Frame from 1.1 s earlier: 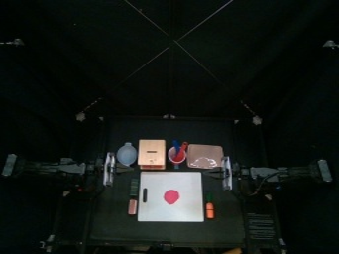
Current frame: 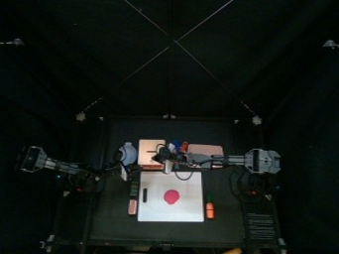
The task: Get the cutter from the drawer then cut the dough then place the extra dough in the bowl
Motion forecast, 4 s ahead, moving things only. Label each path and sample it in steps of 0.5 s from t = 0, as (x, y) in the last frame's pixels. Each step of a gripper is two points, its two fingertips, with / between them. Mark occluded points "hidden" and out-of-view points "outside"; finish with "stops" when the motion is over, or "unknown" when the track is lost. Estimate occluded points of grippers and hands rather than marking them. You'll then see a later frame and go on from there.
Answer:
wooden drawer with red front: (152, 158) (152, 158) (152, 158) (152, 158) (152, 158) (152, 158) (152, 160) (151, 165) (151, 168)
left gripper: (141, 169)/(140, 171) (147, 171)/(146, 173) (149, 172)/(153, 175) (149, 169)/(153, 171) (149, 167)/(155, 169) (151, 168)/(154, 169) (152, 171)/(154, 172) (152, 176)/(154, 177) (152, 180)/(155, 181)

